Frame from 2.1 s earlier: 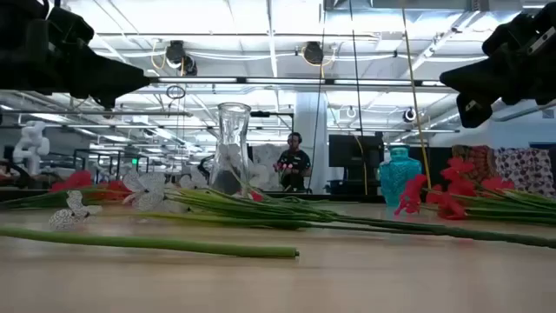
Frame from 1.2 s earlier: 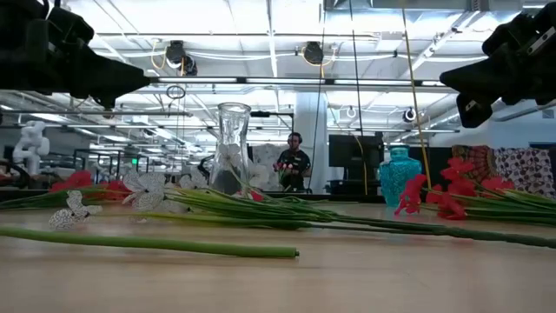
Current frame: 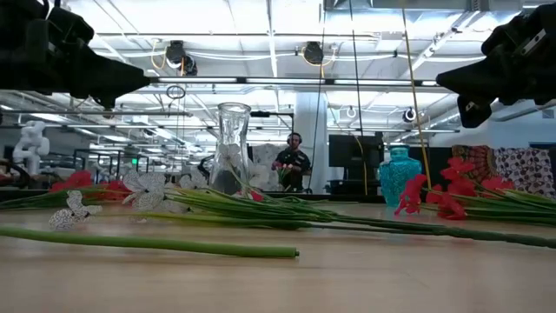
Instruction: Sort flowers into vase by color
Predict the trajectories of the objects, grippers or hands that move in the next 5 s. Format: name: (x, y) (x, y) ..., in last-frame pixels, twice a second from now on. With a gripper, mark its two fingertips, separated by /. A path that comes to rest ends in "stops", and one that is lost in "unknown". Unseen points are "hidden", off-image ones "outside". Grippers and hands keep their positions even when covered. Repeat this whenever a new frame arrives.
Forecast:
red flower bunch: (495, 198) (495, 198) (495, 198) (495, 198) (495, 198) (495, 198) (491, 199) (483, 198) (459, 166) (425, 113) (391, 61)
robot's right gripper: (437, 81)/(437, 81) (436, 83)/(436, 83) (418, 101)/(418, 101) (464, 123)/(464, 123) (525, 129)/(531, 130) (528, 165)/(552, 164) (542, 234)/outside (553, 235)/(554, 234) (433, 184)/(433, 184) (375, 81)/(375, 81) (377, 60)/(377, 60)

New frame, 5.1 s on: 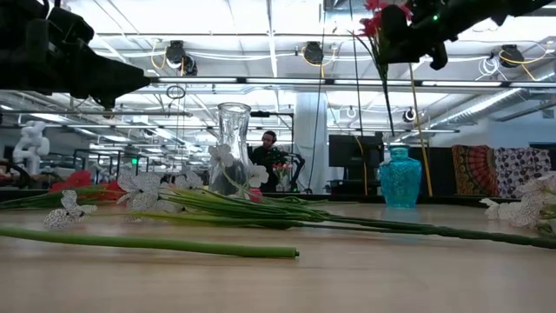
red flower bunch: (384, 50) (383, 67) (382, 83) (395, 101) (393, 112) (392, 117) (389, 119) (387, 119) (386, 118) stops
robot's left gripper: (148, 83)/(142, 76) (148, 83)/(142, 76) (148, 83)/(142, 76) (148, 83)/(142, 76) (148, 83)/(142, 76) (148, 83)/(142, 76) (148, 83)/(142, 76) (149, 83)/(142, 76) (148, 84)/(142, 70) (151, 88)/(152, 73) (174, 97)/(184, 84)
robot's right gripper: (378, 62)/(378, 62) (382, 71)/(382, 71) (377, 88)/(377, 88) (390, 109)/(390, 109) (389, 117)/(392, 118) (401, 105)/(408, 109) (459, 106)/(463, 108) (456, 100)/(456, 100) (445, 104)/(445, 104) (448, 119)/(448, 119) (464, 124)/(464, 124)

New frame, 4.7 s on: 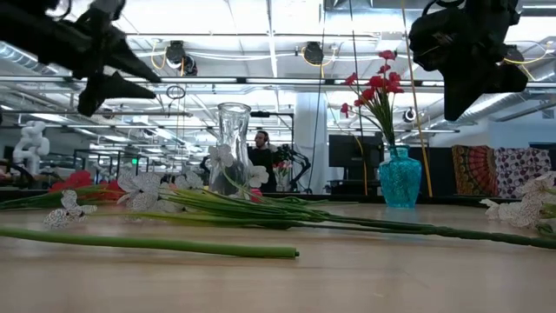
yellow tulip: (122, 242) (122, 242) (122, 242) (122, 242) (122, 242) (122, 242) (121, 243) (119, 247) (126, 244) hidden (19, 205)
robot's left gripper: (156, 96)/(161, 81) (182, 95)/(195, 84) (113, 97)/(139, 85) outside/(3, 143) outside outside/(5, 167) outside/(17, 177) outside outside outside outside
robot's right gripper: (450, 120)/(450, 120) (472, 125)/(472, 125) (475, 124)/(475, 124) (468, 123)/(468, 123) (463, 121)/(463, 121) (453, 118)/(453, 118) (451, 117)/(451, 117) (451, 117)/(451, 117) (450, 117)/(450, 117) stops

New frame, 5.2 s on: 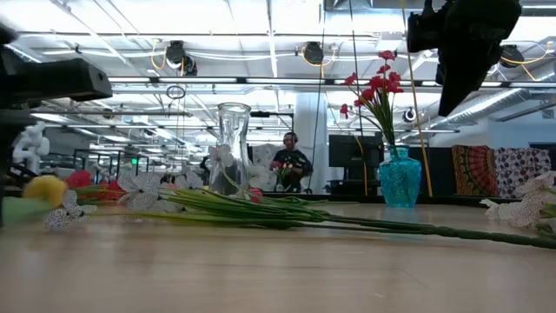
yellow tulip: (19, 205) (46, 202) (68, 164) (143, 50) (179, 17) (195, 20) (226, 9) (239, 12) (237, 28) (237, 46) (240, 67)
robot's left gripper: outside (21, 219)/(23, 219) (35, 202)/(37, 202) (171, 26)/(172, 25) outside (206, 14)/(207, 14) outside outside outside (242, 6)/(243, 5) (239, 23)/(240, 17)
robot's right gripper: (442, 115)/(442, 115) (434, 111)/(434, 111) (435, 111)/(435, 111) (424, 105)/(424, 105) (414, 102)/(414, 102) (409, 99)/(409, 99) (406, 98)/(406, 98) (404, 97)/(404, 97) (404, 97)/(404, 97) (400, 94)/(400, 94) (393, 88)/(393, 88)

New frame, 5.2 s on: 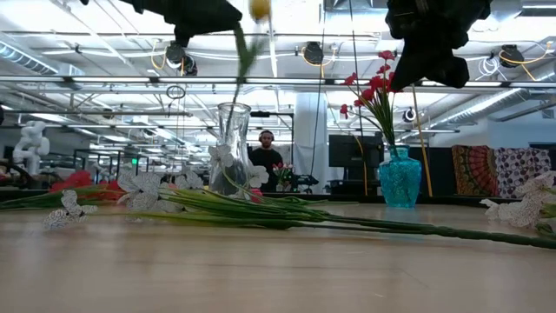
yellow tulip: (242, 76) (256, 80) stops
white flower bunch: (537, 207) (537, 207) (537, 207) (537, 207) (537, 207) (537, 207) (521, 200) (509, 132) (428, 70) (357, 46) (293, 29)
robot's left gripper: (238, 26)/(240, 18) (232, 27)/(233, 18) (190, 44)/(190, 34) (180, 53)/(179, 45) (168, 69)/(167, 62) (165, 70)/(163, 63) (163, 71)/(161, 64) (165, 72)/(163, 65) (171, 66)/(171, 58) (183, 52)/(185, 44) (188, 57)/(190, 48)
robot's right gripper: (393, 88)/(393, 88) (393, 89)/(393, 89) (393, 89)/(393, 89) (511, 111)/(511, 111) outside outside outside outside (435, 77)/(435, 77) (348, 59)/(348, 59) (283, 46)/(283, 46)

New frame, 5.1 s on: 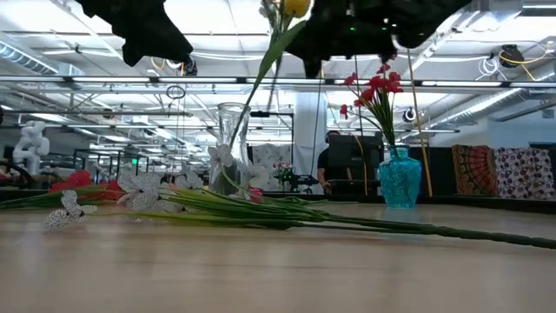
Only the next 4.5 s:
yellow tulip: (257, 83) (251, 83) (246, 83) (240, 83) (235, 83) (228, 87) (225, 89) stops
white flower bunch: (280, 26) (268, 33) (256, 41) (244, 48) (232, 62) (220, 71) (219, 72) (223, 73) stops
clear glass vase: (231, 155) (227, 154) (222, 154) (218, 154) (216, 154) (206, 154) (200, 155) stops
robot's left gripper: (188, 59)/(190, 51) (188, 60)/(190, 51) (188, 59)/(190, 51) (188, 60)/(190, 51) (188, 60)/(190, 52) (188, 61)/(190, 53) (185, 64)/(187, 56) (171, 82)/(177, 75) (104, 128)/(116, 124) (63, 161)/(70, 164)
robot's right gripper: (273, 41)/(273, 41) (257, 10)/(257, 10) (240, 38)/(239, 39) (242, 50)/(238, 56) (240, 36)/(234, 48) (253, 72)/(250, 79) (279, 67)/(278, 74) (335, 79)/(336, 87) (378, 124)/(382, 132) (385, 114)/(394, 123)

